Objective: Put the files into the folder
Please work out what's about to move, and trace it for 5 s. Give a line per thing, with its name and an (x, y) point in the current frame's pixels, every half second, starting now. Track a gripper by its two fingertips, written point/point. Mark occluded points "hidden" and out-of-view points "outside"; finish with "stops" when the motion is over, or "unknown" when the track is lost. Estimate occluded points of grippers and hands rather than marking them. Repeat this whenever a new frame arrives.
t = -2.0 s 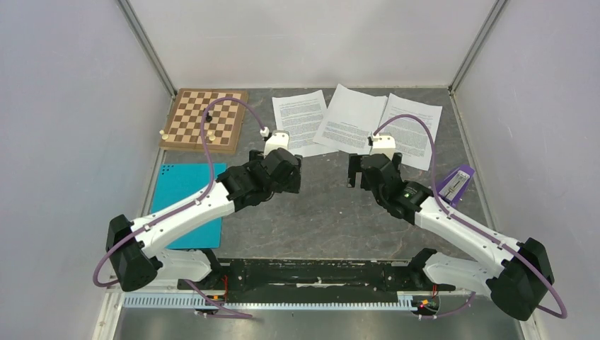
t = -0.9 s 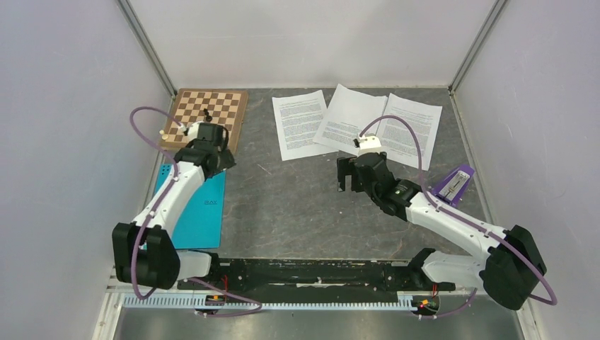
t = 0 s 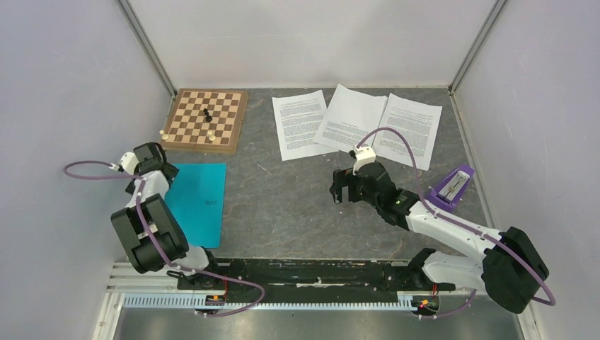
teal folder with black interior: (187, 206) (187, 206) (187, 206) (195, 205) (224, 205) (254, 207) (287, 212) (295, 213) (295, 213) (296, 212) (299, 207)
robot's left gripper: (155, 199)/(168, 178) (151, 202)/(162, 180) (149, 206)/(159, 184) (157, 206)/(167, 185) (186, 200)/(199, 181) (220, 203)/(234, 185) (257, 206)/(275, 192) (254, 220)/(276, 208) (260, 248)/(283, 234) (261, 257)/(281, 239) (260, 246)/(274, 229)
robot's right gripper: (331, 189)/(355, 182) (327, 190)/(351, 182) (326, 191)/(349, 183) (327, 195)/(350, 187) (329, 200)/(352, 192) (331, 207)/(354, 200) (332, 213)/(354, 206) (329, 223)/(350, 214) (322, 233)/(342, 223) stops

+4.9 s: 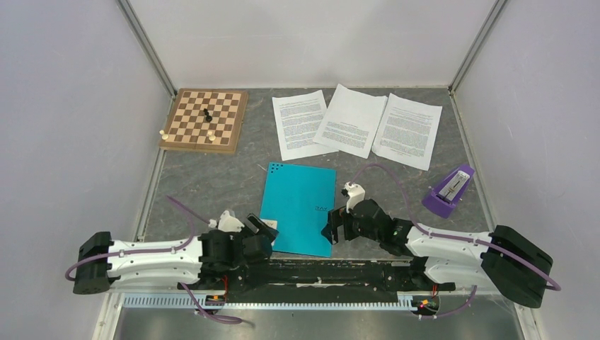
teal folder with black interior: (298, 209) (302, 204) (305, 200) (306, 197) (309, 196) (310, 195) (310, 194) (310, 194) (308, 192) (307, 189) (309, 187)
robot's left gripper: (260, 249)/(276, 231) (265, 240)/(274, 228) (270, 235)/(275, 227) (272, 230)/(273, 228) (275, 227)/(275, 227) (279, 224)/(279, 224) (279, 223)/(279, 223) (279, 223)/(279, 223) (278, 223)/(278, 223) (278, 225)/(278, 225) (284, 226)/(284, 226)
robot's right gripper: (322, 232)/(342, 222) (320, 230)/(340, 221) (318, 229)/(339, 220) (317, 229)/(337, 219) (323, 228)/(345, 221) (327, 214)/(347, 212) (328, 220)/(346, 222) (326, 218)/(342, 221) (327, 210)/(341, 214) (329, 197)/(336, 202) (323, 206)/(328, 209)

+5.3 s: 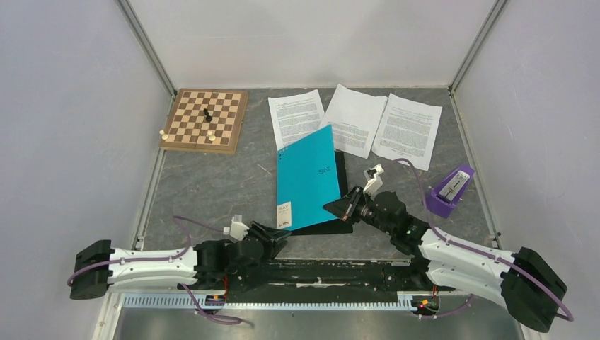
teal folder with black interior: (311, 186) (321, 185) (323, 187) (312, 195) (298, 200) (287, 203) (282, 206) (283, 207) (291, 208) (311, 208) (320, 204)
robot's left gripper: (286, 240)/(289, 231) (275, 207)/(288, 194) (257, 172)/(274, 160) (240, 146)/(257, 132) (224, 134)/(245, 123) (226, 144)/(247, 135) (238, 164)/(258, 156) (246, 164)/(264, 157) (258, 188)/(276, 181) (274, 205)/(292, 200) (279, 209)/(297, 204)
robot's right gripper: (324, 206)/(324, 206) (330, 203)/(331, 203) (328, 193)/(330, 192) (294, 205)/(309, 197) (248, 222)/(265, 205) (231, 248)/(247, 226) (266, 205)/(287, 191) (284, 204)/(299, 195) (299, 207)/(308, 204) (313, 207)/(324, 205) (318, 201)/(333, 197)

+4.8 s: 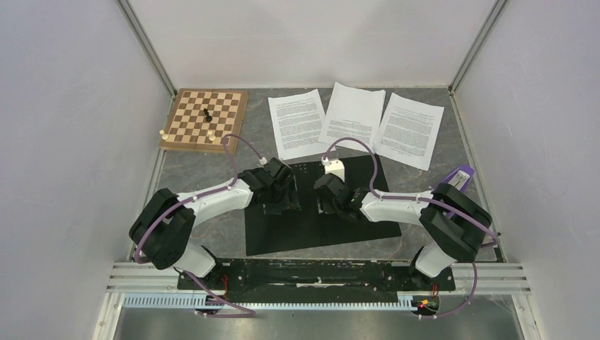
robot's left gripper: (281, 211)/(299, 207) (269, 212)/(287, 207) (262, 215)/(281, 210) (262, 215)/(281, 210) (262, 215)/(281, 210) (262, 214)/(280, 208) (262, 214)/(280, 207) (262, 214)/(280, 207) (266, 213)/(283, 207) (283, 215)/(299, 210) (277, 213)/(293, 207)
robot's right gripper: (320, 202)/(333, 199) (325, 200)/(332, 198) (325, 210)/(329, 208) (327, 211)/(330, 209) (326, 210)/(328, 210) (331, 210)/(332, 210) (331, 210)/(336, 208) (325, 205)/(328, 204) (322, 211)/(323, 210) (324, 212)/(328, 211) (329, 202)/(333, 200)

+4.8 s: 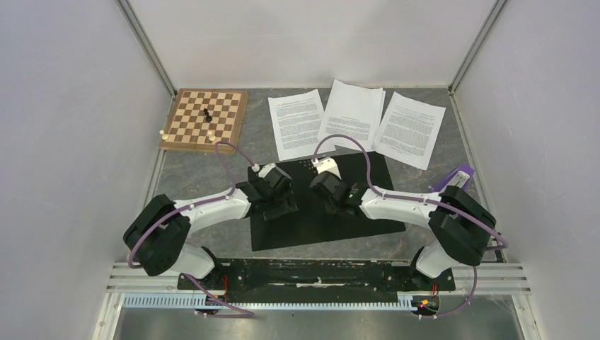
teal folder with black interior: (324, 201) (320, 200) (318, 199) (318, 199) (319, 197) (319, 196) (320, 196) (320, 196) (313, 199) stops
robot's left gripper: (279, 214)/(295, 208) (274, 212)/(290, 206) (271, 211)/(287, 204) (271, 210)/(286, 203) (272, 208)/(286, 200) (272, 208)/(285, 199) (274, 207)/(286, 197) (275, 206)/(287, 196) (258, 215)/(275, 208) (255, 209)/(274, 206) (261, 200)/(279, 197)
robot's right gripper: (330, 201)/(335, 199) (327, 203)/(331, 201) (323, 205)/(327, 203) (323, 206)/(325, 205) (324, 202)/(325, 202) (326, 203)/(326, 203) (329, 200)/(330, 200) (326, 196)/(331, 194) (330, 199)/(343, 194) (322, 192)/(336, 187) (319, 190)/(323, 189)

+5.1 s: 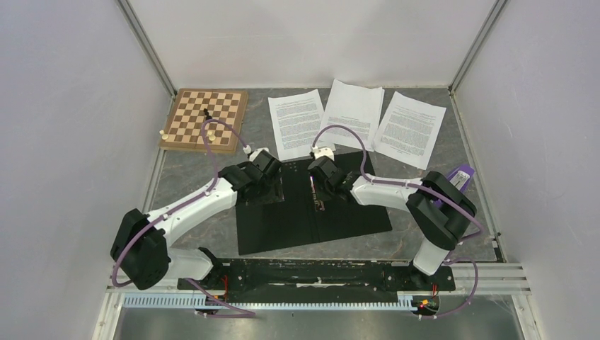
white printed sheet: (410, 131) (410, 131) (410, 131) (410, 131) (410, 131) (410, 131) (410, 131) (410, 131) (410, 132) (398, 148) (383, 166)
robot's left gripper: (261, 200)/(280, 198) (263, 199)/(282, 197) (267, 196)/(286, 193) (270, 193)/(289, 191) (283, 149)/(302, 142) (300, 139)/(317, 133) (299, 145)/(315, 140) (299, 145)/(315, 139) (297, 147)/(313, 141) (285, 155)/(302, 150) (273, 178)/(290, 172)
robot's right gripper: (317, 192)/(320, 192) (318, 204)/(321, 204) (318, 203)/(321, 203) (313, 197)/(324, 197) (330, 141)/(355, 143) (358, 130)/(374, 131) (369, 136)/(383, 137) (375, 143)/(381, 144) (380, 143)/(380, 143) (372, 149)/(373, 149) (343, 184)/(343, 184)

